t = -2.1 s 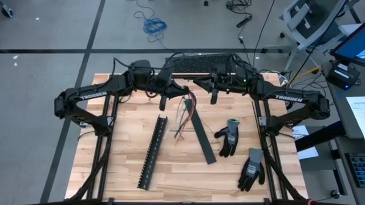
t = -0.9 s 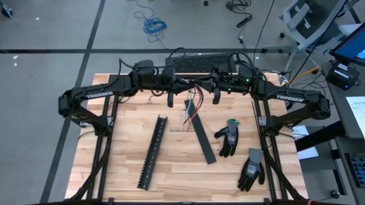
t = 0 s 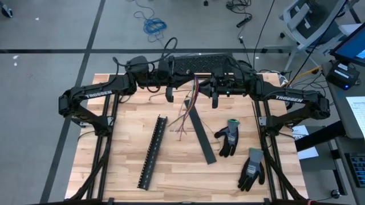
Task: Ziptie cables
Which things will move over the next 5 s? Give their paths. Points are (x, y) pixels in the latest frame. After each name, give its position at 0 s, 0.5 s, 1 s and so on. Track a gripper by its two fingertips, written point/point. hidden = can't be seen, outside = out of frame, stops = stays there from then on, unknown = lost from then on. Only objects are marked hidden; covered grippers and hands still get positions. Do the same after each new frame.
multicolored wire bundle: (190, 105) (188, 108) (182, 111) (166, 110) (169, 109) (190, 124) stops
black slotted cable duct: (153, 153) (153, 153) (153, 153) (149, 152) (146, 152) stops
looped black zip tie: (182, 108) (181, 106) (174, 104) (159, 103) hidden (200, 128) (198, 133) stops
robot's left gripper: (194, 75)/(194, 76) (192, 85)/(192, 86) (184, 93)/(184, 93) (154, 84)/(154, 84) (189, 108)/(189, 108) (212, 116)/(212, 117) (214, 107)/(215, 113) (187, 120)/(188, 125) (193, 125)/(195, 131) (196, 128)/(200, 133) (197, 127)/(200, 133)
robot's right gripper: (193, 88)/(193, 88) (194, 80)/(194, 80) (215, 67)/(215, 67) (230, 67)/(230, 67) (228, 69)/(228, 69) (228, 69)/(228, 69) (228, 70)/(229, 68) (222, 108)/(222, 106) (215, 109)/(215, 106) (219, 104)/(220, 102) (225, 109)/(226, 107)

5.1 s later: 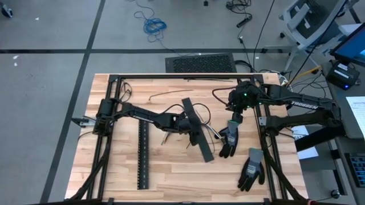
robot's left gripper: (197, 126)/(200, 132) (189, 123)/(191, 130) (182, 108)/(183, 115) (173, 100)/(176, 106) (188, 122)/(189, 128) (198, 123)/(201, 129) (197, 123)/(201, 128) (197, 125)/(201, 131) (192, 97)/(194, 104) (182, 94)/(185, 100) (182, 97)/(184, 104)
robot's right gripper: (226, 109)/(226, 107) (219, 123)/(218, 120) (207, 134)/(206, 132) (201, 129)/(201, 127) (217, 98)/(218, 96) (224, 96)/(225, 94) (224, 97)/(225, 95) (224, 98)/(224, 95) (213, 126)/(213, 123) (199, 130)/(199, 127) (200, 130)/(200, 128)

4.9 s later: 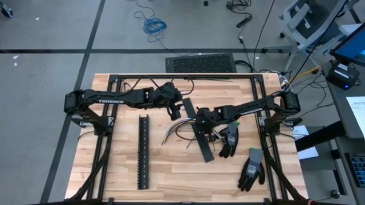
multicolored wire bundle: (192, 125) (192, 125) (192, 125) (192, 125) (192, 125) (192, 125) (191, 125) (189, 126) (186, 124) (184, 123) (183, 121)
looped black zip tie: (198, 133) (198, 133) (198, 133) (198, 133) (198, 133) (198, 133) (197, 133) (191, 128) (187, 120) (184, 113) (183, 108)
robot's left gripper: (182, 97)/(184, 104) (182, 97)/(184, 104) (181, 96)/(183, 102) (181, 96)/(183, 102) (181, 95)/(184, 102) (181, 95)/(184, 102) (181, 95)/(184, 102) (181, 95)/(183, 102) (176, 89)/(179, 95) (165, 99)/(167, 101) (185, 109)/(186, 111)
robot's right gripper: (199, 130)/(199, 128) (201, 132)/(200, 128) (206, 122)/(205, 116) (207, 122)/(207, 118) (200, 132)/(199, 128) (199, 130)/(198, 126) (199, 131)/(198, 128) (196, 130)/(196, 130) (194, 119)/(194, 119) (188, 115)/(188, 115) (185, 112)/(185, 112)

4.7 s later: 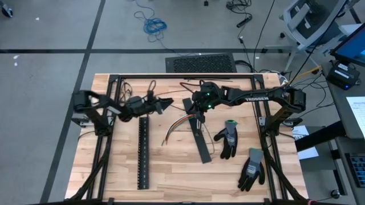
looped black zip tie: (184, 110) (182, 107) (182, 106) (181, 103) (182, 104) (183, 104) (184, 103) stops
robot's left gripper: (172, 100)/(174, 101) (184, 112)/(185, 114) (190, 109)/(190, 110) (191, 115)/(191, 117) (188, 111)/(188, 112) (189, 111)/(189, 113) (193, 106)/(193, 108) (193, 110)/(193, 111) (191, 104)/(192, 105) (191, 104)/(191, 104) (195, 103)/(195, 103)
robot's right gripper: (186, 113)/(186, 113) (184, 110)/(184, 110) (183, 109)/(183, 109) (183, 106)/(183, 106) (183, 107)/(183, 107) (183, 106)/(183, 106) (183, 106)/(183, 106) (183, 102)/(183, 102) (183, 103)/(183, 103) (183, 102)/(183, 102) (181, 98)/(181, 98)

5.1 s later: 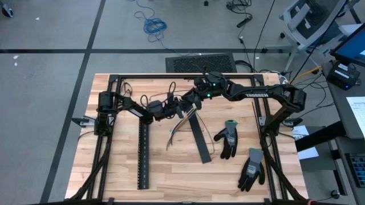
flat black duct cover: (197, 130) (197, 130) (196, 130) (191, 128) (180, 124) stops
looped black zip tie: (185, 101) (187, 102) (187, 102) (187, 102) (190, 99) (190, 96) (190, 95) (190, 94) (190, 94) stops
robot's right gripper: (181, 98)/(181, 98) (180, 94)/(180, 94) (186, 81)/(186, 81) (193, 74)/(194, 73) (202, 104)/(203, 101) (198, 108)/(199, 104) (196, 108)/(197, 105) (195, 106)/(196, 103) (196, 106)/(196, 106) (197, 111)/(197, 111) (196, 113)/(197, 110)

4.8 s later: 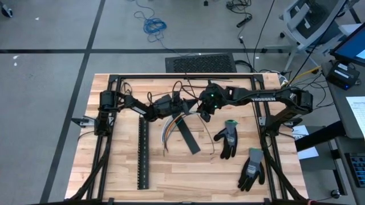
robot's left gripper: (198, 99)/(198, 99) (198, 99)/(198, 99) (198, 101)/(198, 101) (198, 100)/(198, 100) (198, 99)/(198, 99) (198, 98)/(198, 98) (197, 96)/(197, 96) (197, 92)/(197, 92) (196, 90)/(196, 90) (193, 83)/(193, 83) (194, 84)/(195, 85)
robot's right gripper: (196, 112)/(197, 111) (194, 112)/(196, 108) (195, 107)/(197, 103) (197, 103)/(198, 101) (196, 102)/(197, 101) (196, 102)/(196, 101) (195, 101)/(196, 100) (195, 101)/(196, 100) (196, 102)/(196, 102) (195, 104)/(195, 104) (194, 104)/(196, 101)

